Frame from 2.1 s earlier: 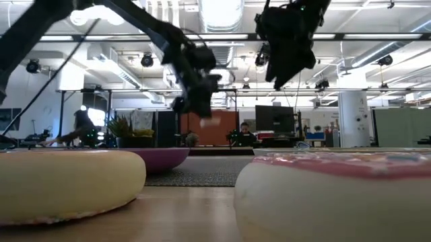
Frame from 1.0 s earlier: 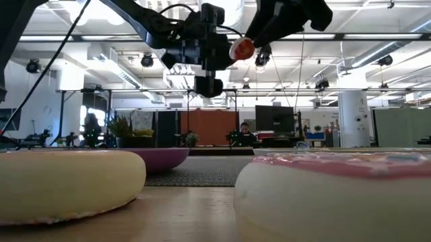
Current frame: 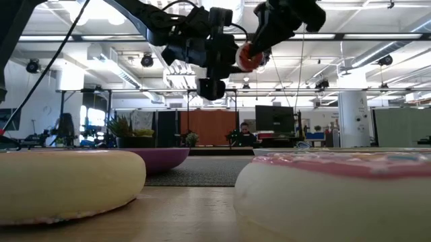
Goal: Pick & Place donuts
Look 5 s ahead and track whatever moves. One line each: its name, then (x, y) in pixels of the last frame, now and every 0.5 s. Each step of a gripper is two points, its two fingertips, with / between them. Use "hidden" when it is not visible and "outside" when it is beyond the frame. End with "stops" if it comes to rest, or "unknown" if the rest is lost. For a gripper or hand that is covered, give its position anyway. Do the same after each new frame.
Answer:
small red-frosted donut: (249, 58) (309, 89) (309, 112) (274, 52) (282, 84) (304, 142) hidden hidden hidden hidden hidden
robot's left gripper: (247, 67)/(248, 59) (233, 57)/(237, 47) (207, 50)/(211, 40) (201, 50)/(205, 40) (194, 59)/(197, 50) (191, 61)/(195, 52) (179, 73)/(182, 66) (98, 97)/(94, 95) outside outside outside
robot's right gripper: (250, 54)/(249, 54) (308, 82)/(307, 84) (306, 106)/(306, 107) (290, 56)/(290, 59) (283, 92)/(283, 94) (298, 137)/(298, 138) (307, 145)/(309, 157) (290, 94)/(284, 106) (282, 85)/(272, 92) (276, 79)/(268, 87) (273, 80)/(266, 88)

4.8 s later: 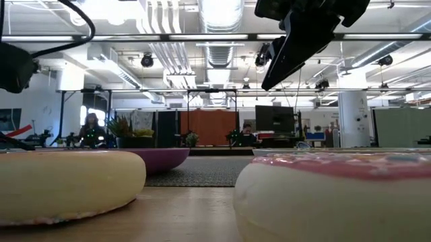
pale green-frosted donut: hidden hidden (42, 103) (56, 146) (59, 155) (59, 155) hidden (59, 155) stops
chocolate-drizzled donut: (59, 186) (59, 186) (59, 186) (59, 186) (59, 186) (59, 186) (62, 167) (137, 40) (199, 10) (184, 11) (154, 13)
robot's left gripper: outside outside (45, 101)/(45, 101) (69, 143)/(67, 139) (89, 89)/(77, 79) (119, 84)/(89, 73) (115, 148)/(79, 147) (148, 61)/(148, 61) outside (192, 23)/(192, 23) (162, 23)/(162, 23)
robot's right gripper: (274, 79)/(266, 87) (273, 80)/(266, 88) (273, 80)/(266, 88) (272, 79)/(266, 88) (273, 79)/(267, 88) (319, 74)/(308, 82) (332, 56)/(319, 66) (337, 21)/(317, 36) outside outside outside/(172, 4)

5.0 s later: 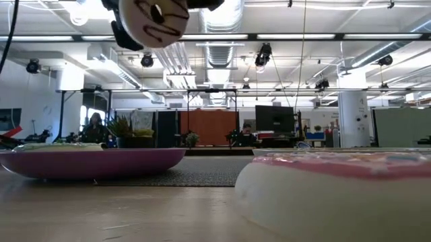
chocolate-drizzled donut: (154, 13) (139, 31) (128, 116) (131, 139) (138, 144) stops
pink-frosted donut with sprinkles: (352, 203) (352, 203) (352, 203) (352, 203) (352, 203) (352, 203) (352, 203) (352, 203) (350, 204) (211, 103) (137, 133)
robot's left gripper: (162, 23)/(162, 23) (136, 52)/(135, 43) (108, 63)/(109, 61) (93, 72)/(94, 71) (85, 81)/(87, 79) (132, 56)/(133, 40) (186, 66)/(187, 32) (258, 94)/(275, 54) (268, 183)/(297, 168) (206, 98)/(207, 98) (126, 123)/(126, 123)
robot's right gripper: outside/(172, 4) (151, 26)/(151, 28) (138, 100)/(141, 106) (136, 123)/(147, 134) (151, 118)/(165, 132) (228, 92)/(222, 105) (336, 56)/(316, 73) outside/(401, 82) outside/(414, 73) outside/(402, 72) (403, 61)/(375, 74)

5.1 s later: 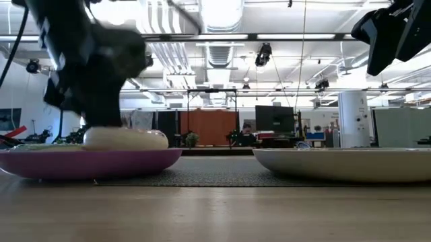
pale green-frosted donut: (53, 155) (46, 156) (39, 156) stops
chocolate-drizzled donut: (139, 146) (133, 146) (129, 147) stops
pink-frosted donut with sprinkles: (124, 141) (118, 140) (105, 140) stops
purple plate: (86, 164) (78, 164) (72, 165) stops
robot's left gripper: (120, 130)/(120, 130) (103, 127)/(111, 124) (98, 102)/(105, 97) (113, 50)/(122, 41) outside (124, 20)/(117, 4) (107, 28)/(100, 14) (108, 36)/(102, 24) (109, 55)/(103, 48) (109, 59)/(104, 51) (109, 59)/(104, 52)
robot's right gripper: (402, 61)/(375, 73) (397, 61)/(371, 74) (392, 57)/(367, 69) (361, 24)/(344, 39) outside outside/(347, 21) (366, 28)/(352, 52) (373, 68)/(359, 86) (378, 88)/(364, 103) (378, 88)/(364, 103) (364, 50)/(347, 67)

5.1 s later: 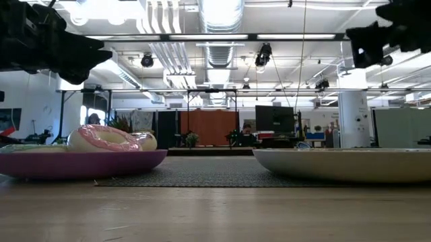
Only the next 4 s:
robot's right gripper: (374, 19)/(348, 38) (376, 30)/(350, 44) (376, 37)/(351, 53) stops

